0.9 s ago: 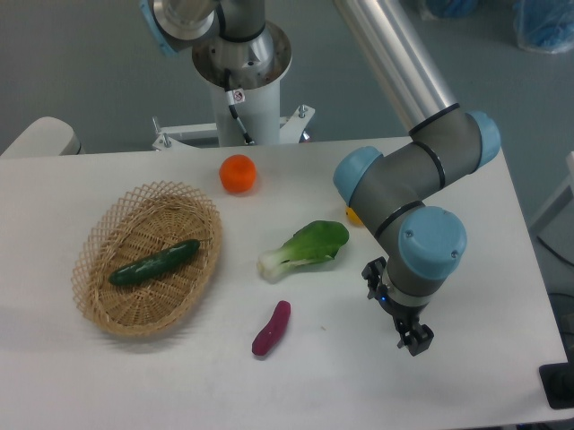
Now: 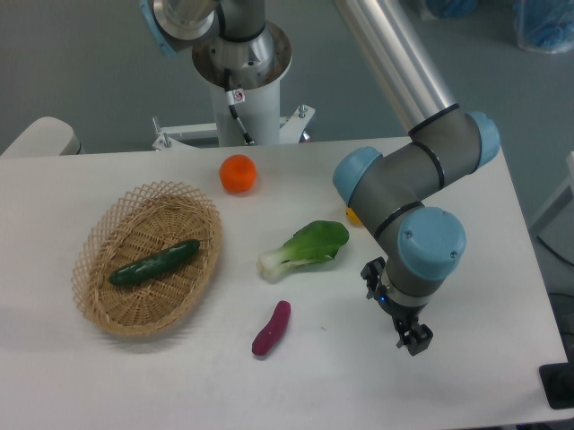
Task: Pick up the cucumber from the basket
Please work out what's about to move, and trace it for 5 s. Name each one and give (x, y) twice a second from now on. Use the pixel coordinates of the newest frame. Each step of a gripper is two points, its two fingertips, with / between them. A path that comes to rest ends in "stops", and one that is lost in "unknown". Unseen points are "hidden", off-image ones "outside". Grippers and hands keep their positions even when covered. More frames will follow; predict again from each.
dark green cucumber: (154, 263) (154, 263) (154, 263) (154, 263) (154, 263) (154, 263) (154, 265) (153, 270) (170, 284) (194, 300) (264, 321)
gripper: (402, 343)/(374, 298) (396, 342)/(368, 297) (357, 337)/(330, 292) (287, 282)/(265, 240) (205, 265)/(181, 226) (191, 274)/(168, 237) (182, 274)/(159, 242) (172, 265)/(168, 260) (174, 271)/(171, 268) (213, 289)/(209, 285) (279, 312)/(274, 307)

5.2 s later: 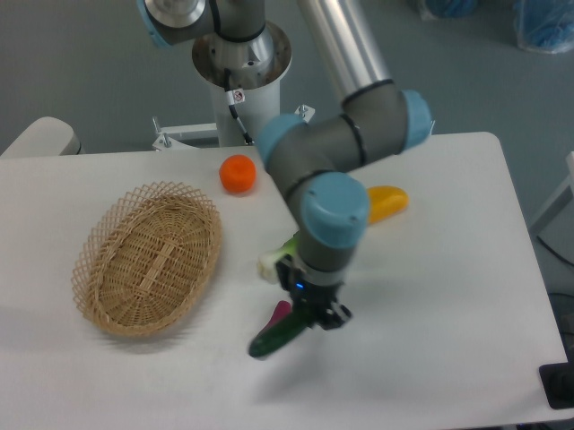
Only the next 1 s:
dark green cucumber: (290, 328) (351, 350) (371, 352)
gripper: (312, 316)/(307, 311) (366, 341)/(361, 336) (392, 346)/(386, 340)

